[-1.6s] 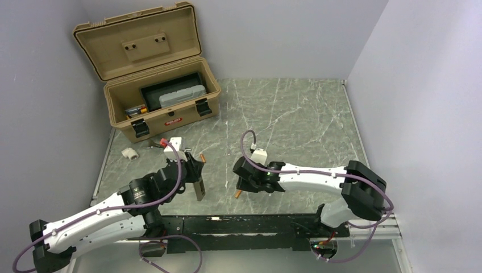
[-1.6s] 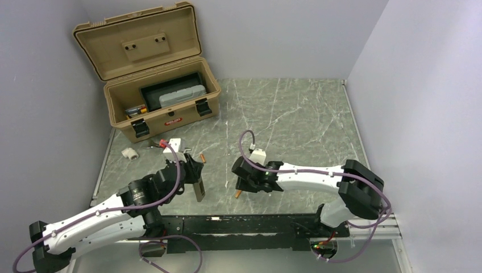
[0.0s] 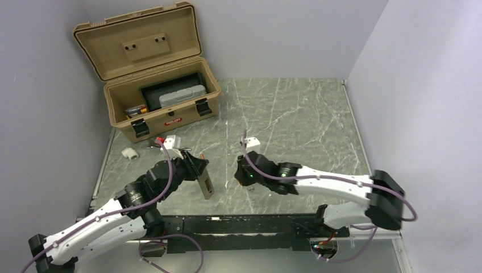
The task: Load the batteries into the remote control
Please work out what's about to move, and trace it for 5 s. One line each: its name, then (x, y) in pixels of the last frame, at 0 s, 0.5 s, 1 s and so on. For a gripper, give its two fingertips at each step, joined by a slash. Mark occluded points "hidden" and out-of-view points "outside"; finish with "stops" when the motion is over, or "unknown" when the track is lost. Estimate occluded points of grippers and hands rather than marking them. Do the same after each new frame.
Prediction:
beige remote control: (204, 183) (213, 180) (221, 177) (221, 178) stops
orange battery: (240, 183) (233, 178) (225, 174) (224, 176) (224, 178) stops
robot's left gripper: (203, 160)/(207, 160) (214, 157)/(216, 156) (217, 154)/(219, 154) (218, 155)/(219, 154) (219, 157)/(221, 157) stops
robot's right gripper: (236, 175)/(238, 174) (231, 164)/(232, 163) (224, 172)/(225, 171) (222, 177)/(223, 175) (223, 178)/(223, 177) (224, 180)/(224, 179) (224, 181)/(224, 179) (224, 180)/(225, 178) (225, 179)/(226, 177) stops

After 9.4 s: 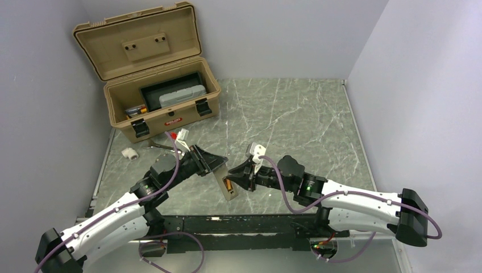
beige remote control: (224, 182) (224, 184) (223, 187) (223, 188) (223, 188) (224, 188) (224, 188) (224, 189) (224, 189) (221, 186) (214, 182)
orange battery: (229, 184) (228, 187) (227, 190) (227, 190) (227, 190) (227, 191) (227, 190) (227, 191) (227, 195) (224, 192) (218, 186)
robot's left gripper: (225, 159)/(227, 158) (225, 160)/(227, 159) (226, 164)/(227, 164) (226, 164)/(227, 164) (226, 164)/(227, 163) (226, 164)/(227, 163) (227, 164)/(227, 164) (227, 165)/(228, 164) (227, 165)/(228, 164) (224, 165)/(225, 165) (212, 160)/(214, 160)
robot's right gripper: (226, 176)/(228, 172) (228, 176)/(232, 166) (231, 186)/(234, 168) (227, 191)/(228, 177) (225, 187)/(227, 174) (225, 189)/(226, 178) (225, 191)/(225, 182) (224, 190)/(224, 184) (223, 191)/(222, 188) (224, 189)/(224, 182) (216, 171)/(218, 168)

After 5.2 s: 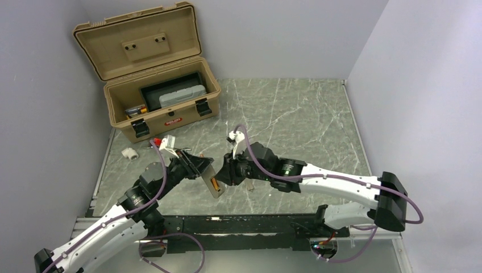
beige remote control: (212, 180) (210, 180) (209, 180) (208, 180) (207, 179) (206, 182) (208, 186) (206, 185) (199, 181) (195, 177) (195, 176)
orange battery: (215, 184) (214, 184) (214, 184) (213, 183) (211, 182) (209, 186) hidden (236, 189) (235, 190) (235, 191) hidden
robot's left gripper: (209, 158)/(212, 158) (207, 159)/(210, 158) (207, 159)/(210, 158) (206, 158)/(209, 158) (205, 158)/(208, 157) (205, 163)/(209, 162) (219, 163)/(224, 164) (212, 163)/(217, 164) (195, 161)/(199, 160) (193, 156)/(196, 155) (193, 157)/(196, 156)
robot's right gripper: (215, 177)/(218, 175) (214, 182)/(217, 181) (212, 183)/(215, 182) (212, 183)/(215, 182) (213, 182)/(213, 182) (226, 170)/(229, 169) (244, 168)/(247, 167) (250, 172)/(254, 171) (240, 181)/(244, 181) (232, 187)/(237, 186) (234, 188)/(239, 188)

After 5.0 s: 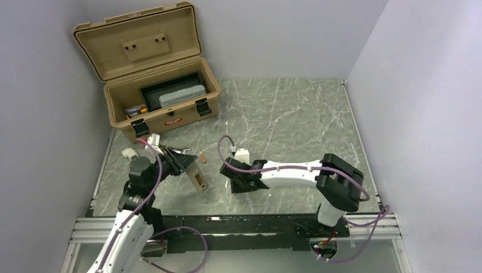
beige remote control: (195, 176) (195, 177) (195, 177) (195, 178) (194, 178) (194, 178) (193, 178) (187, 173) (170, 157) stops
robot's left gripper: (193, 157)/(196, 156) (192, 157)/(195, 156) (193, 159)/(195, 158) (193, 160)/(195, 159) (192, 160)/(194, 159) (192, 161)/(194, 160) (192, 160)/(194, 159) (185, 152)/(187, 150) (158, 129)/(162, 129) (159, 133)/(163, 132) (159, 134)/(163, 133)
robot's right gripper: (234, 188)/(239, 188) (235, 188)/(237, 187) (236, 187)/(238, 187) (236, 188)/(237, 187) (233, 191)/(236, 187) (229, 186)/(229, 186) (230, 193)/(231, 193) (228, 192)/(229, 192) (205, 163)/(215, 160) (198, 159)/(208, 155) (200, 160)/(204, 158)

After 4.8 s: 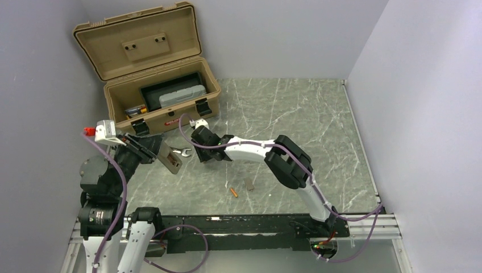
beige remote control: (167, 157) (167, 159) (167, 161) (175, 169) (181, 172) (189, 177) stops
orange battery: hidden hidden hidden (228, 173) (233, 194) (240, 205) (233, 182) hidden hidden hidden hidden
robot's left gripper: (159, 134)/(163, 133) (159, 134)/(163, 133) (159, 137)/(163, 136) (169, 147)/(173, 147) (177, 150)/(180, 150) (184, 155)/(186, 155) stops
robot's right gripper: (200, 157)/(205, 155) (202, 160)/(204, 159) (217, 166)/(217, 166) (232, 177)/(232, 177) (236, 201)/(236, 200) (242, 206)/(242, 205) (234, 180)/(234, 180) (229, 173)/(229, 173) (224, 172)/(229, 166) (225, 173)/(230, 167) (223, 170)/(229, 165)

